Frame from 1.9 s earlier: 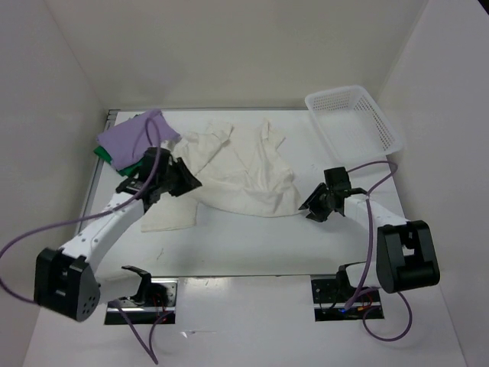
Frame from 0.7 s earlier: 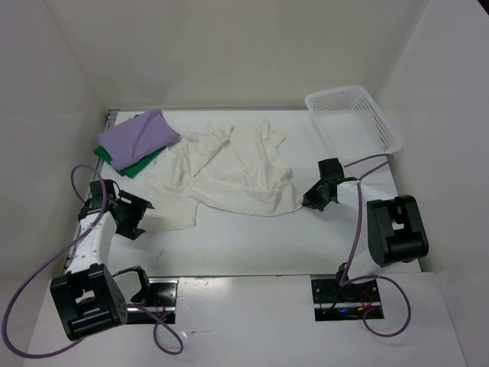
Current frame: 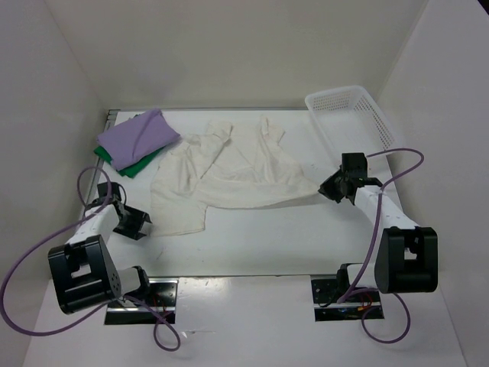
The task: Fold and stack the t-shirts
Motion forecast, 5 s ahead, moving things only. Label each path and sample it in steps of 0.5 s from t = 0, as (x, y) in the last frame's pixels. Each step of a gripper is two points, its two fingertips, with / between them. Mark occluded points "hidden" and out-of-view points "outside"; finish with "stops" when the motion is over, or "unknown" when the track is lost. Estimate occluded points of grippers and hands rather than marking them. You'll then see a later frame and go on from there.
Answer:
white t-shirt: (227, 174) (228, 174) (228, 171) (244, 143) (246, 149) (234, 142) (215, 95) (231, 137) (234, 162) (235, 168) (236, 167)
robot's left gripper: (145, 234)/(149, 223) (161, 229)/(162, 228) (160, 206)/(160, 206) (137, 92)/(137, 92) (117, 38)/(117, 38) (150, 77)/(150, 77) (87, 8)/(87, 8) (143, 149)/(143, 149) (160, 209)/(160, 209) (160, 209)/(160, 209) (157, 190)/(157, 190)
robot's right gripper: (320, 190)/(320, 190) (319, 191)/(319, 191) (318, 188)/(318, 188) (347, 122)/(347, 122) (374, 63)/(374, 63) (306, 72)/(306, 72) (349, 22)/(349, 22) (318, 168)/(318, 168) (325, 192)/(325, 192) (328, 208)/(328, 208) (322, 206)/(322, 206)

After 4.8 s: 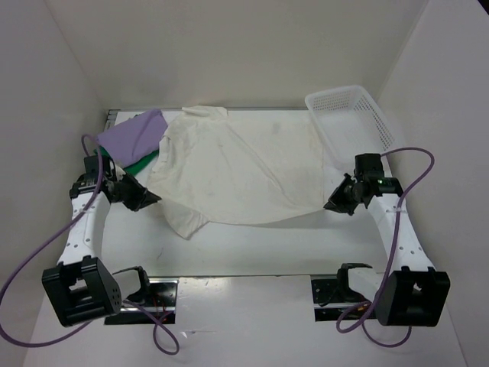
white t-shirt: (235, 170) (236, 163) (236, 157) (237, 157) (238, 156) (238, 156) (238, 156) (238, 156) (235, 169) (233, 179) (233, 180)
robot's left gripper: (159, 198)/(159, 198) (155, 180)/(155, 180) (163, 153)/(163, 153) (171, 145)/(174, 142) (161, 150)/(165, 145) (156, 200)/(161, 193) (152, 194)/(155, 188) (153, 188)/(153, 188) (141, 206)/(141, 206) (135, 232)/(145, 211) (169, 190)/(169, 190)
robot's right gripper: (326, 207)/(326, 207) (321, 187)/(321, 187) (323, 172)/(323, 172) (326, 173)/(326, 173) (327, 166)/(327, 166) (309, 197)/(313, 201) (314, 196)/(318, 202) (319, 201)/(319, 201) (328, 210)/(328, 210) (325, 217)/(325, 218) (321, 181)/(321, 182)

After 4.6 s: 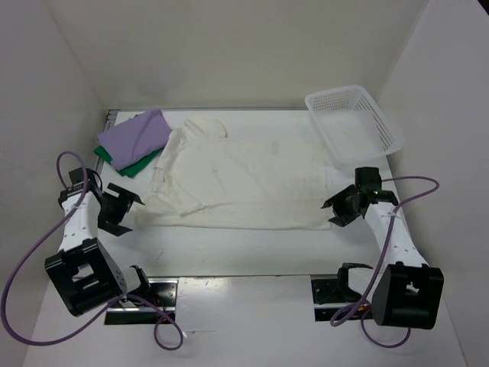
white t-shirt: (233, 180) (233, 180) (233, 180) (233, 180) (233, 180) (233, 180) (233, 180) (233, 180) (233, 180) (234, 189) (235, 192)
robot's left gripper: (131, 228)/(142, 205) (184, 200)/(184, 200) (182, 208)/(184, 204) (179, 216)/(181, 212) (184, 209)/(184, 209) (198, 187)/(198, 187) (207, 186)/(213, 181) (190, 183)/(191, 182) (178, 214)/(179, 214) (179, 231)/(179, 231) (173, 206)/(176, 204)
robot's right gripper: (323, 208)/(329, 218) (307, 185)/(307, 185) (290, 198)/(290, 198) (290, 199)/(291, 199) (290, 199)/(291, 200) (290, 199)/(290, 200) (290, 199)/(291, 200) (264, 215)/(264, 215) (244, 218)/(244, 218) (245, 234)/(245, 234) (254, 232)/(255, 232)

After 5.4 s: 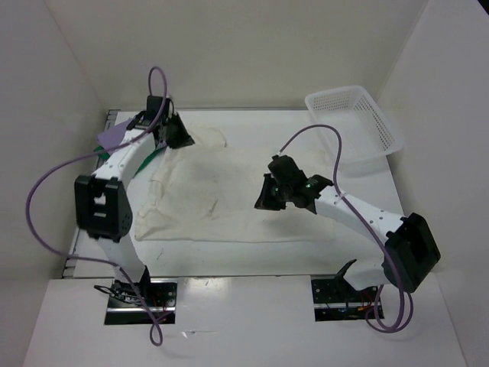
robot's left gripper: (192, 143)/(193, 142) (182, 121)/(190, 118) (186, 115)/(194, 111) (189, 122)/(197, 118) (194, 121)/(195, 121) (194, 123)/(194, 123) (199, 113)/(199, 113) (208, 119)/(208, 119) (206, 114)/(206, 114) (207, 120)/(207, 120) (204, 116)/(204, 116)
robot's right gripper: (256, 206)/(256, 206) (261, 193)/(261, 193) (261, 195)/(261, 195) (260, 195)/(260, 195) (267, 190)/(267, 190) (288, 167)/(292, 169) (316, 152)/(320, 155) (317, 141)/(322, 143) (318, 147)/(324, 149) (319, 150)/(320, 150) (322, 158)/(322, 158)

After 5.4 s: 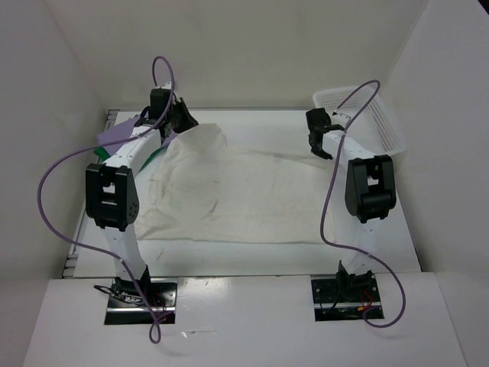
white t-shirt: (235, 192) (235, 198) (235, 203) stops
robot's left gripper: (197, 122)/(197, 122) (176, 133)/(176, 133) (166, 164)/(166, 164) (168, 165)/(168, 165) (169, 166)/(169, 166) (169, 166)/(169, 166) (169, 166)/(169, 166) (170, 165)/(170, 165) (170, 165)/(170, 165) (170, 166)/(170, 166) (165, 154)/(165, 154)
robot's right gripper: (327, 156)/(327, 156) (330, 165)/(330, 165) (326, 175)/(327, 175) (319, 176)/(323, 178) (318, 174)/(322, 176) (321, 176)/(321, 176) (328, 168)/(328, 168) (324, 176)/(326, 177) (323, 177)/(325, 178) (325, 176)/(325, 176) (336, 166)/(336, 166)

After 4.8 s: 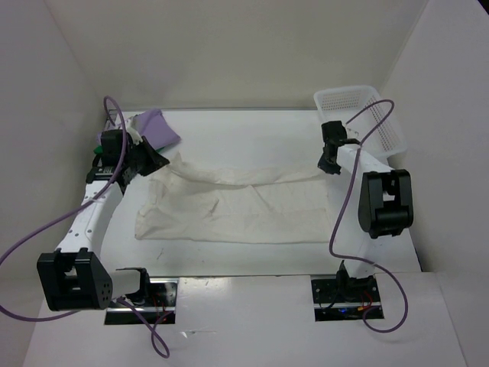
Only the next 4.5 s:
robot's left gripper: (168, 161)/(168, 161) (162, 162)/(162, 162) (161, 191)/(161, 191) (160, 196)/(161, 196) (158, 188)/(169, 183) (171, 175)/(181, 171) (157, 179)/(157, 179) (152, 189)/(155, 187) (156, 175)/(166, 170) (165, 171)/(165, 171)
robot's right gripper: (329, 171)/(329, 171) (337, 176)/(337, 176) (334, 183)/(334, 183) (328, 190)/(331, 191) (305, 182)/(305, 182) (238, 198)/(242, 198) (212, 187)/(221, 188) (199, 196)/(208, 196) (204, 200)/(213, 200) (203, 198)/(214, 197)

